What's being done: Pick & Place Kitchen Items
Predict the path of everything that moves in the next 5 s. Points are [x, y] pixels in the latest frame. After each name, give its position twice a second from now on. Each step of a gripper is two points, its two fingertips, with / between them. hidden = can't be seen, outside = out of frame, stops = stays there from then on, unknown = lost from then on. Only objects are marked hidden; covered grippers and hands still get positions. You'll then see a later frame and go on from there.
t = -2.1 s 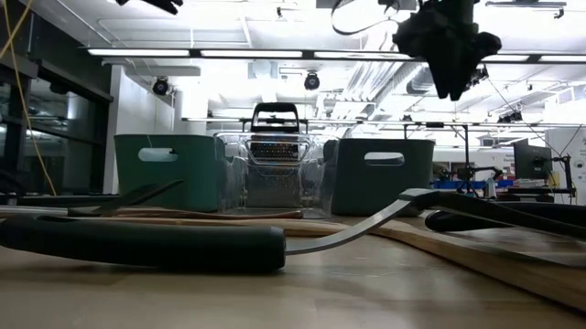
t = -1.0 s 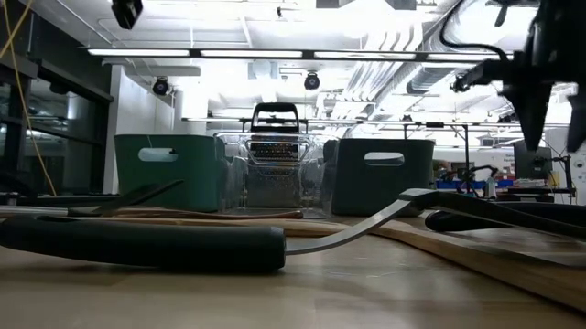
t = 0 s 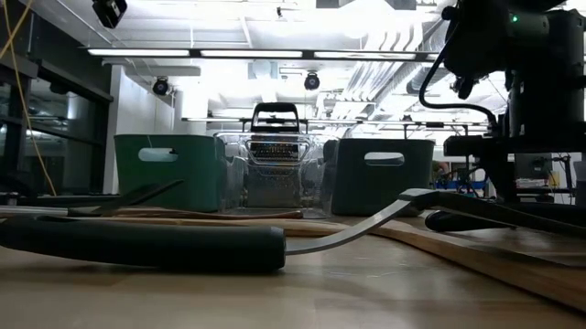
black spatula: hidden hidden hidden [555, 201] [561, 191] [556, 157] [513, 111] hidden hidden hidden hidden
robot's right gripper: [522, 234]/outside [552, 240]/outside [564, 236]/outside [577, 218]/outside [580, 197]/outside outside [537, 105]/[552, 113] [470, 28]/[474, 41] outside outside outside

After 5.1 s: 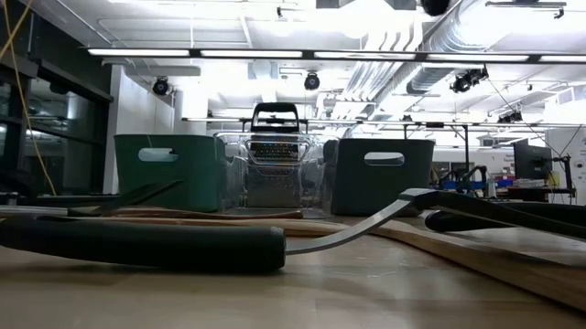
black spatula: hidden hidden hidden hidden hidden hidden [284, 31] [264, 77] [268, 119] [262, 126] [262, 138]
robot's left gripper: outside outside outside outside outside outside [291, 40]/[296, 33] [262, 98]/[268, 94] [262, 138]/[269, 135] [256, 145]/[264, 142] [255, 146]/[264, 143]
robot's right gripper: outside outside outside outside outside outside outside/[382, 11] outside/[399, 28] [397, 1]/[404, 40] [398, 3]/[405, 42] [402, 14]/[410, 51]

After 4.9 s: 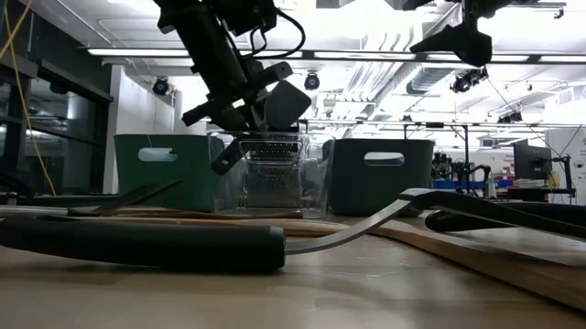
black spatula: [261, 127] [266, 183] stops
robot's left gripper: [255, 146]/[264, 143] [253, 147]/[266, 142] [255, 132]/[270, 125] [261, 84]/[273, 73] [253, 39]/[261, 23] [246, 31]/[252, 11] [244, 25]/[248, 5] [243, 21]/[246, 1] [239, 17]/outside stops
robot's right gripper: [402, 13]/[410, 50] [403, 14]/[410, 51] [410, 26]/[418, 61] [452, 22]/[459, 68] [481, 40]/[496, 91] [525, 80]/[542, 111] [570, 156]/outside [542, 180]/[551, 185] outside outside outside

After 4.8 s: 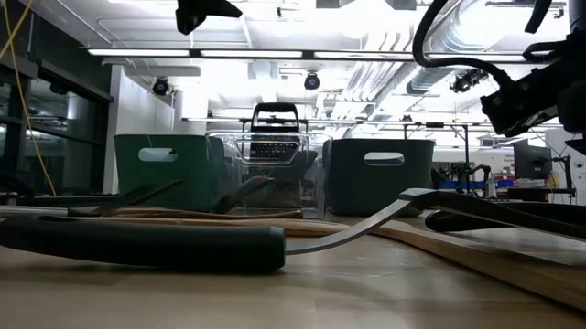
black ladle: [536, 218] [534, 218] [530, 197] [521, 136] [496, 50] [435, 37] [374, 25] [341, 27] [336, 33] [335, 34] [320, 39]
robot's left gripper: [239, 15]/outside [238, 16]/outside [237, 17]/outside [238, 17]/outside outside outside outside outside outside outside outside
robot's right gripper: outside outside outside [534, 154]/[536, 155] [401, 19]/[402, 23] outside outside outside outside outside outside

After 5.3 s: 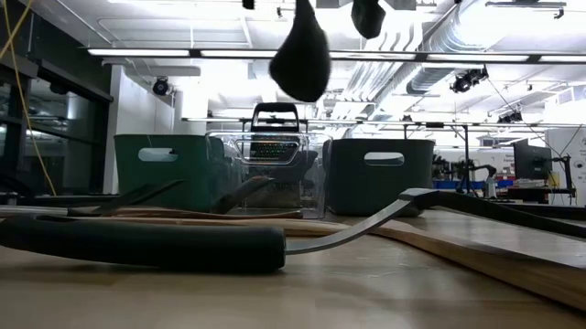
black ladle: [301, 44] [241, 66] [222, 80] [212, 97] [206, 115] [201, 133] [203, 136] [199, 143] [190, 159] [181, 174] [179, 177]
robot's left gripper: outside outside [252, 42]/[253, 42] [235, 68]/[235, 68] [220, 98]/[220, 99] [223, 108]/[222, 109] [226, 113]/[225, 114] [223, 118]/[222, 120] [218, 113]/[216, 115] [225, 94]/[224, 92] [211, 81]/[212, 75]
robot's right gripper: outside outside outside/[326, 7] [324, 0]/[330, 20] [328, 13]/[336, 30] [330, 20]/[338, 36] [330, 23]/[339, 38] [332, 29]/[341, 44] [333, 33]/[342, 47] [334, 36]/[344, 50] [335, 39]/[344, 54]

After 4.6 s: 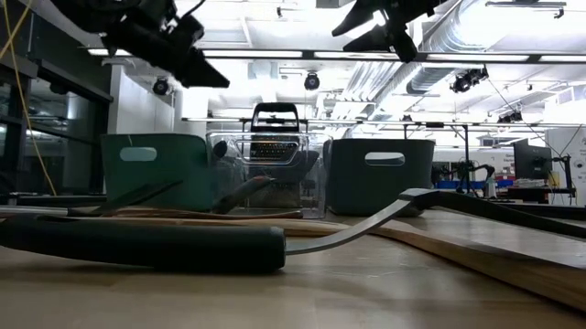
robot's left gripper: [228, 84]/[228, 81] [201, 81]/[202, 74] [166, 77]/[169, 69] [139, 73]/[144, 65] [111, 80]/[116, 74] [83, 85]/[86, 79] [47, 106]/[51, 102] outside outside outside outside
robot's right gripper: [334, 36]/[343, 50] [335, 39]/[343, 54] [338, 35]/[344, 53] [341, 23]/[344, 45] [382, 17]/[382, 39] [417, 21]/[416, 41] [437, 15]/[435, 33] [448, 3]/[445, 22] [449, 5]/[447, 24] [450, 6]/[447, 25] [452, 9]/[449, 28]

